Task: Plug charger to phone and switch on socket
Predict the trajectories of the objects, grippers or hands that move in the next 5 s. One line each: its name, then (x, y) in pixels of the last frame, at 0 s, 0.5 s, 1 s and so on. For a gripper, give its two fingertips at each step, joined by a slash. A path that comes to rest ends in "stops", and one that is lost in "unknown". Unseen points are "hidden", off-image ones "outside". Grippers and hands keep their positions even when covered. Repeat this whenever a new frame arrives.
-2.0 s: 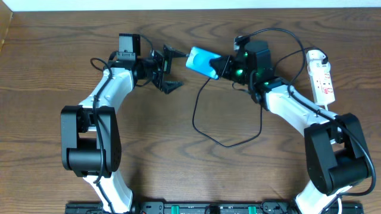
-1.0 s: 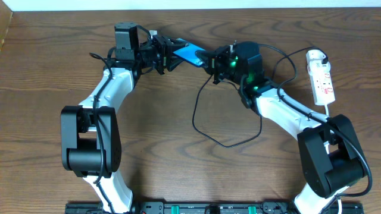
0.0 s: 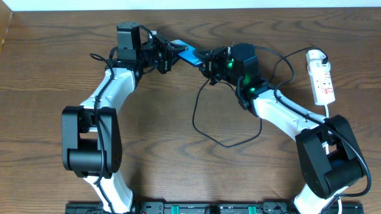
blue-screen smartphone: (187, 53) (175, 53) (163, 54) stops
robot's left gripper: (185, 48)/(185, 47) (171, 46)/(172, 45) (162, 47)/(162, 47) stops
robot's right gripper: (194, 52)/(194, 57) (214, 46)/(227, 58) (217, 63)/(231, 68) (204, 57)/(220, 60) (205, 71)/(218, 74) (209, 71)/(214, 73) (208, 78)/(213, 78) (205, 72)/(205, 72) (193, 71)/(193, 71) (205, 64)/(205, 64) (211, 71)/(211, 71)

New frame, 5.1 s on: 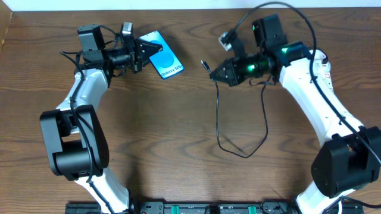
blue-screen smartphone: (161, 55) (173, 56) (172, 52) (173, 51) (175, 51) (175, 51) (175, 51) (176, 51) (175, 50) (176, 50) (178, 48)
robot's left gripper: (162, 49)/(162, 48) (173, 49)/(174, 49) (172, 44)/(172, 44) (172, 44)/(172, 44) (175, 45)/(175, 44) (175, 45)/(175, 44) (175, 45)/(175, 44) (176, 45)/(176, 44) (176, 44)/(176, 44) (178, 44)/(178, 43) (180, 44)/(181, 43)
robot's right gripper: (211, 77)/(211, 77) (199, 87)/(199, 87) (198, 87)/(198, 87) (197, 89)/(197, 89) (197, 87)/(197, 87) (197, 87)/(197, 87) (196, 86)/(196, 86) (196, 86)/(196, 86) (195, 81)/(195, 81) stops

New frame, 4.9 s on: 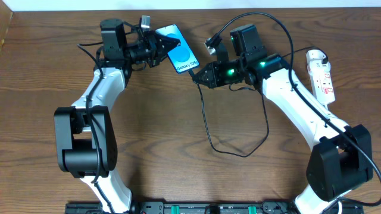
blue-screen smartphone: (177, 49) (180, 44) (182, 42) (183, 43) (184, 44) (180, 61) (176, 77) (174, 91) (178, 92) stops
black charging cable: (265, 113) (264, 111) (263, 111) (263, 111) (263, 112) (264, 115) (264, 119) (265, 122) stops
robot's left gripper: (180, 44)/(180, 43) (184, 44)/(185, 44) (189, 46)/(189, 46) (191, 48)/(191, 48) (190, 50)/(191, 50) (189, 74)/(190, 74) (177, 92)/(178, 92) (176, 98)/(176, 97) (177, 98)/(178, 98) (184, 99)/(184, 99) (182, 100)/(185, 99)
robot's right gripper: (194, 78)/(194, 78) (194, 73)/(194, 73) (194, 72)/(194, 72) (195, 76)/(197, 76) (198, 71)/(206, 71) (212, 64)/(220, 64) (213, 66)/(222, 66) (214, 70)/(224, 70) (215, 71)/(225, 71) stops

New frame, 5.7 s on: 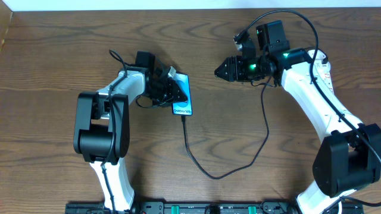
robot's left gripper: (180, 100)/(185, 98) (179, 100)/(186, 97) (174, 97)/(183, 95) (171, 96)/(180, 94) (166, 94)/(176, 92) (162, 93)/(172, 91) (147, 73)/(161, 72) (133, 70)/(163, 69) stops
robot's right gripper: (216, 72)/(227, 73) (216, 72)/(227, 73) (216, 72)/(227, 73) (216, 72)/(227, 73) (216, 72)/(227, 73) (216, 73)/(227, 74) (223, 76)/(230, 76) (278, 57)/(278, 57) (327, 56)/(327, 56) (340, 58)/(340, 58) (341, 61)/(341, 61)

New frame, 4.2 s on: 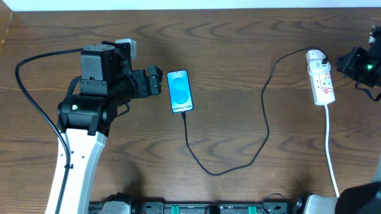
robot's right gripper: (339, 57)/(339, 57) (343, 60)/(343, 60) (339, 61)/(339, 61) (340, 61)/(340, 61) (344, 64)/(344, 64) (340, 65)/(340, 65) (337, 67)/(337, 67) (336, 65)/(336, 65) (332, 67)/(332, 67) stops

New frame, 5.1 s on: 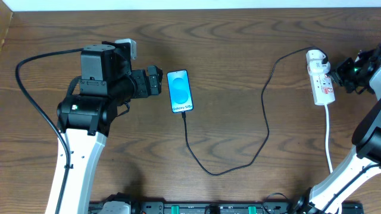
robot's right gripper: (330, 69)/(330, 69) (330, 70)/(330, 70) (330, 70)/(330, 70) (329, 71)/(329, 71) (362, 79)/(362, 79) (335, 47)/(335, 47) (258, 88)/(284, 82) (261, 94)/(295, 86) (268, 67)/(304, 60) (281, 85)/(318, 81) (279, 115)/(313, 111)

